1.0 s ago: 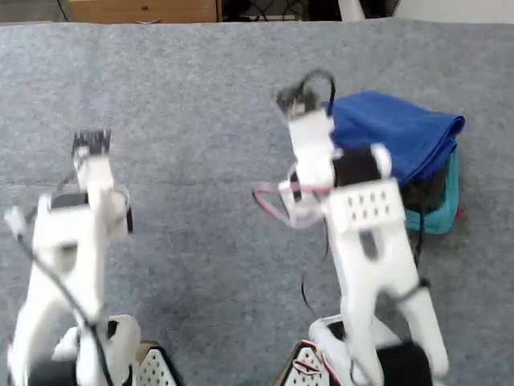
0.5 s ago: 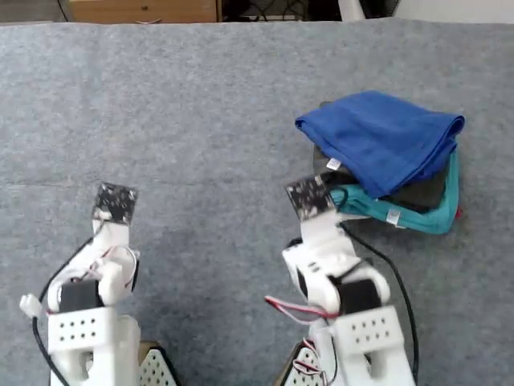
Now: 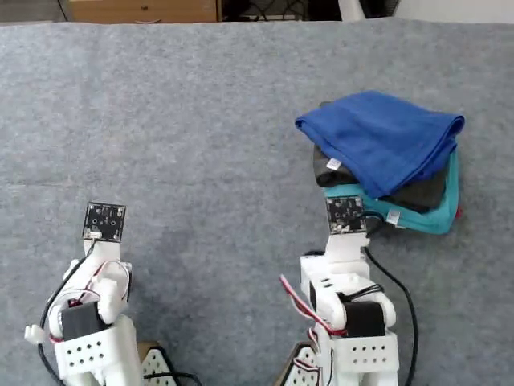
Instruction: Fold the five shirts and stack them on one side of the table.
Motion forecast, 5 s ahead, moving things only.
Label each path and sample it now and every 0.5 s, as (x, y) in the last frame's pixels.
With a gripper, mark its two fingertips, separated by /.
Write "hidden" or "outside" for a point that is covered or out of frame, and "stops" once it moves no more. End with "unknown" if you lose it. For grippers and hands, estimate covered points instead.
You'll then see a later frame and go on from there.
left gripper: (115, 245)/(106, 244) (59, 257)/(51, 261) stops

